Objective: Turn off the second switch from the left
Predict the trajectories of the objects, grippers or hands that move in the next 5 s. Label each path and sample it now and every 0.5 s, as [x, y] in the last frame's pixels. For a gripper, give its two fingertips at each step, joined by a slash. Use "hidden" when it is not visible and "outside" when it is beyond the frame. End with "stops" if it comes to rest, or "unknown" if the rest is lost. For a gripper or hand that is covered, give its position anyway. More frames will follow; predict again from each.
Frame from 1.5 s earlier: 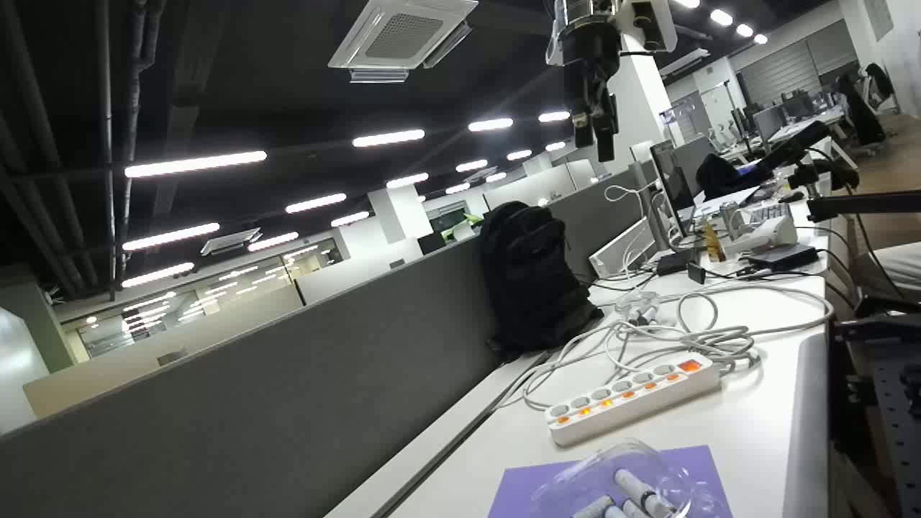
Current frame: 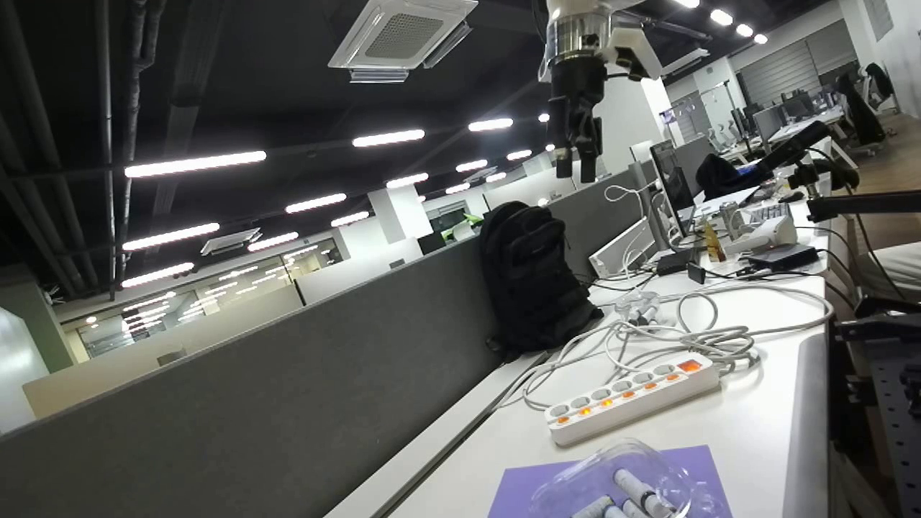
gripper: [586, 181]/[565, 177] [578, 243]/[561, 254] [588, 298]/[580, 309] [588, 330]/[587, 331] [585, 350]/[585, 350] [581, 357]/[581, 357] [579, 378]/[579, 378] [588, 388]/[588, 389] [599, 398]/[598, 398] [592, 402]/[592, 402] [588, 404]/[588, 404]

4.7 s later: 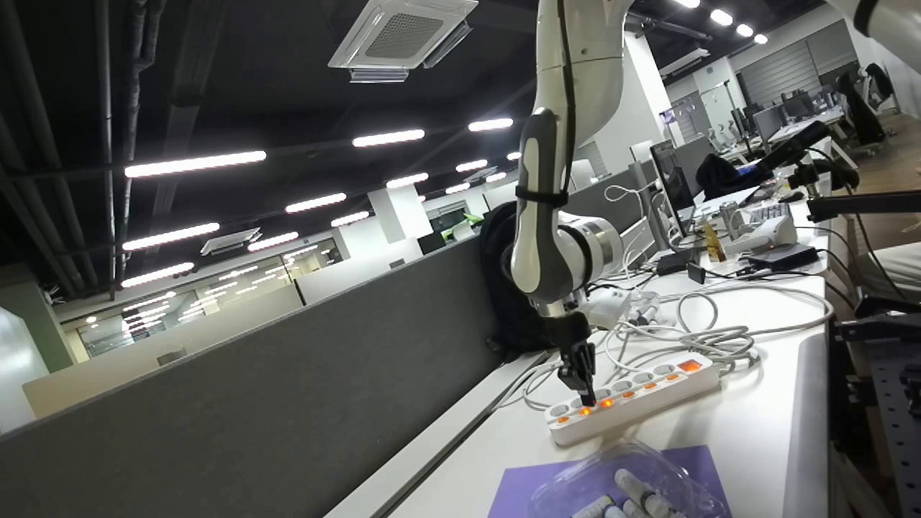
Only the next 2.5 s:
gripper: [589, 402]/[589, 402] [587, 405]/[587, 405] [587, 406]/[587, 406] [589, 405]/[588, 405] [585, 410]/[585, 410] [557, 382]/[557, 383]

